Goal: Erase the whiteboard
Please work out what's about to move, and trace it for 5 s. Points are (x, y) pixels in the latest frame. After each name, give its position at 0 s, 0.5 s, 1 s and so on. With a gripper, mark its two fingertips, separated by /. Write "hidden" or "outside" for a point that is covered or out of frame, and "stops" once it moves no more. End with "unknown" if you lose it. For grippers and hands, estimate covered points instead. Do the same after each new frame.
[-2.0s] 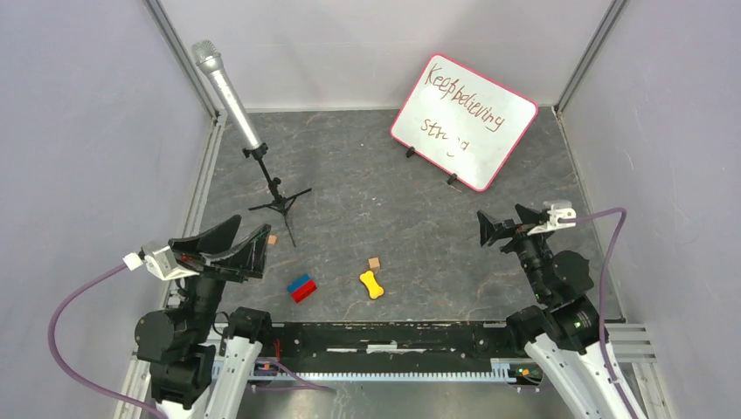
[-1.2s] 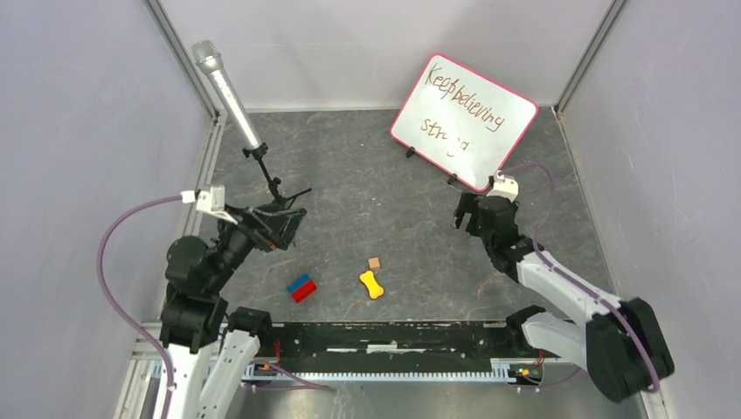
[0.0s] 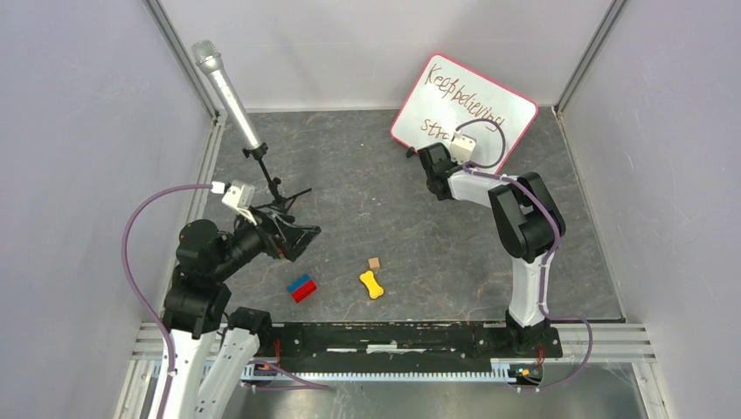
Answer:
pink-framed whiteboard: (464, 122) (459, 126) (454, 131) (444, 139) (402, 168) (381, 199) stops
robot's left gripper: (295, 217)/(318, 226) (295, 217)/(317, 226) (292, 219)/(314, 229) (294, 227)/(317, 233) (297, 229)/(320, 232) (294, 230)/(318, 234) (292, 229)/(316, 233) (292, 228)/(316, 233) (292, 228)/(316, 233) (292, 228)/(316, 232) (284, 231)/(311, 229)
robot's right gripper: (445, 175)/(462, 183) (450, 178)/(457, 180) (452, 182)/(457, 183) (445, 203)/(449, 204) (423, 227)/(428, 226) (419, 252)/(424, 249) (410, 283)/(434, 263) (361, 287)/(385, 268) (364, 289)/(383, 276) (363, 285)/(377, 275) (367, 282)/(374, 277)

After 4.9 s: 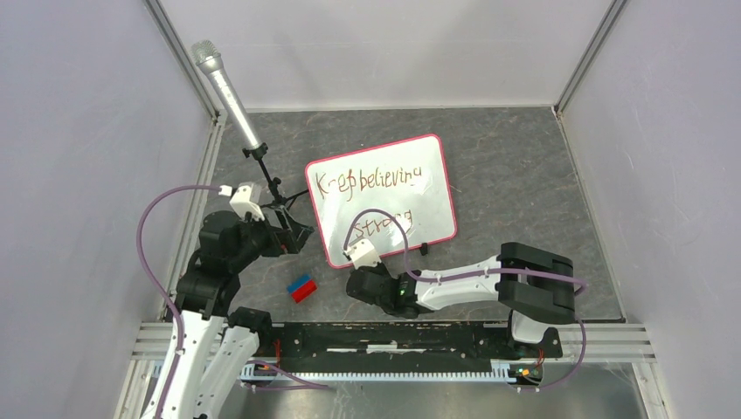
yellow bone-shaped eraser: hidden (376, 249) hidden hidden hidden hidden hidden hidden (370, 183) hidden hidden
robot's left gripper: (284, 230)/(311, 228) (295, 233)/(318, 227) (309, 229)/(323, 222) (318, 225)/(329, 220) (324, 220)/(330, 217) (325, 219)/(330, 217) (335, 219)/(340, 218) stops
robot's right gripper: (366, 282)/(374, 277) (373, 264)/(380, 259) (381, 192)/(389, 188) (349, 180)/(356, 174) (326, 182)/(333, 177) (343, 183)/(350, 179) (383, 180)/(391, 177) (334, 201)/(340, 196) (375, 177)/(382, 173) (336, 184)/(342, 179) (365, 165)/(372, 162)

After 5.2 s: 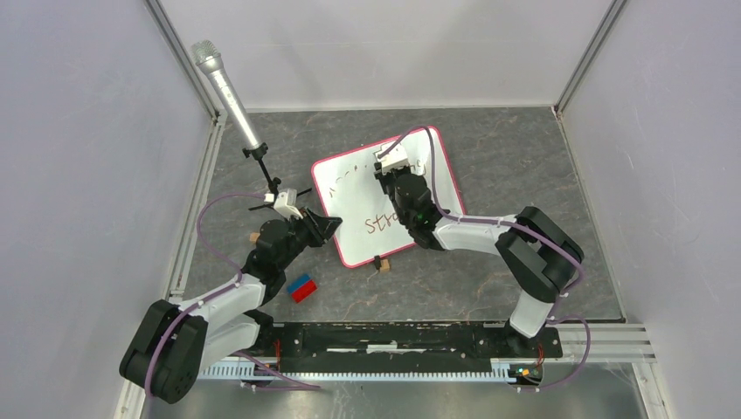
yellow bone-shaped eraser: hidden hidden hidden hidden hidden (403, 170) (424, 160) (417, 154) (433, 157) hidden hidden
robot's right gripper: (384, 160)/(392, 157) (344, 165)/(351, 161) (359, 160)/(366, 156) (420, 149)/(427, 147) (374, 176)/(381, 172) (405, 165)/(412, 162) (422, 161)/(429, 158) (404, 151)/(411, 149) (430, 153)/(437, 151) (355, 188)/(361, 183) (327, 187)/(333, 182)

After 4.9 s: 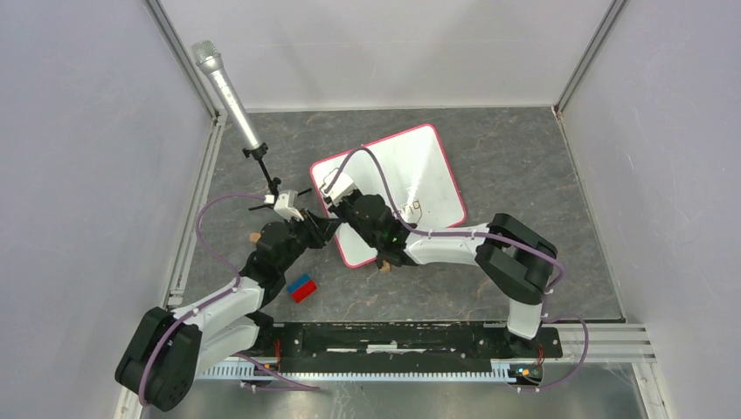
robot's right gripper: (331, 190)/(336, 185) (326, 170)/(333, 166) (346, 172)/(353, 168) (316, 172)/(322, 168) (323, 166)/(330, 162) (327, 192)/(334, 188) (328, 178)/(334, 174) (330, 175)/(336, 170) (313, 163)/(319, 159) (342, 167)/(348, 164) (375, 188)/(381, 184)

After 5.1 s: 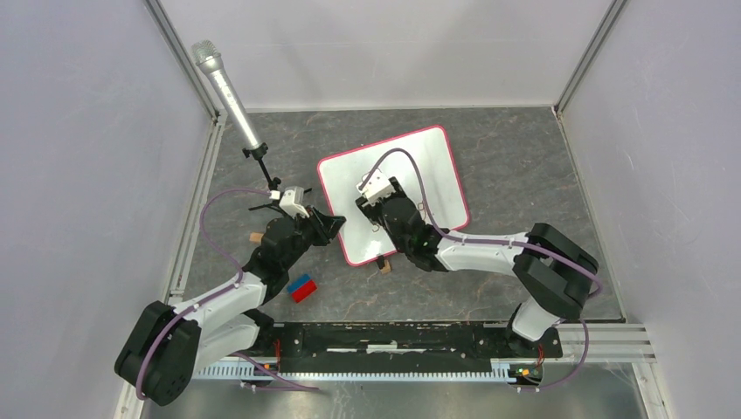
robot's right gripper: (369, 196)/(387, 184) (387, 241)/(411, 224) (379, 271)/(394, 258) (371, 264)/(378, 258) (371, 241)/(395, 224) (372, 199)/(390, 185) (374, 193)/(380, 188) (398, 213)/(405, 209) (373, 221)/(379, 217) (405, 198)/(412, 194) (366, 212)/(372, 208)

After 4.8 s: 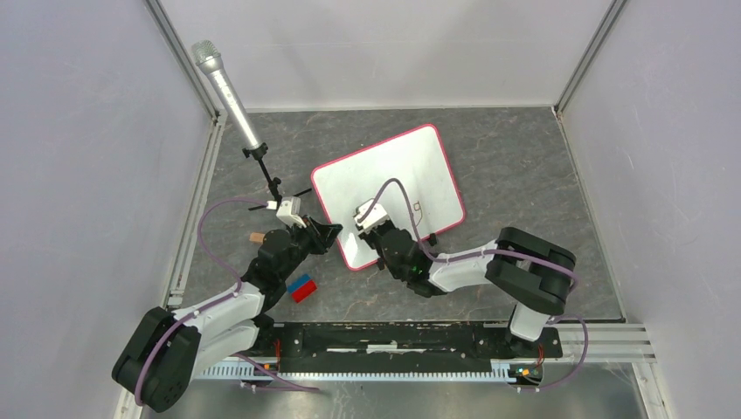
yellow bone-shaped eraser: hidden hidden hidden hidden (406, 209) (431, 206) (426, 216) (420, 214) (423, 200) (414, 193) (424, 188)
robot's right gripper: (363, 214)/(370, 209) (402, 198)/(409, 195) (356, 226)/(362, 221) (422, 195)/(429, 193) (402, 205)/(410, 202) (428, 200)/(435, 199) (416, 211)/(423, 210) (401, 213)/(409, 211) (424, 196)/(432, 195) (411, 184)/(418, 182) (411, 187)/(418, 185)

